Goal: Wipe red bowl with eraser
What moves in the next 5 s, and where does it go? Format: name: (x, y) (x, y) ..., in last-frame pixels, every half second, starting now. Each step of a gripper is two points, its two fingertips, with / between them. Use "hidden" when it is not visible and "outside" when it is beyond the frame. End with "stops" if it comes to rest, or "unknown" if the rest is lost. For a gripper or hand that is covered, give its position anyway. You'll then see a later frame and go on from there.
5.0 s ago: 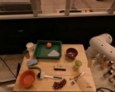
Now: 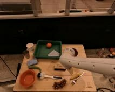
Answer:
robot's right gripper: (71, 74)/(62, 64) (71, 75)/(61, 65) (70, 75)/(60, 66) (70, 75)/(60, 67) (70, 75)/(59, 67) (70, 74)/(59, 68) (69, 74)/(59, 68) (70, 74)/(58, 69) stops

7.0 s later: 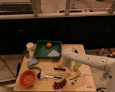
robot's right gripper: (71, 73)/(60, 68) (71, 73)/(60, 68) (71, 73)/(60, 68) (71, 72)/(59, 68) (70, 72)/(59, 68) (68, 72)/(57, 67) (67, 71)/(56, 65) (66, 72)/(57, 64) (66, 73)/(58, 63) (65, 73)/(58, 63) (63, 72)/(58, 64)

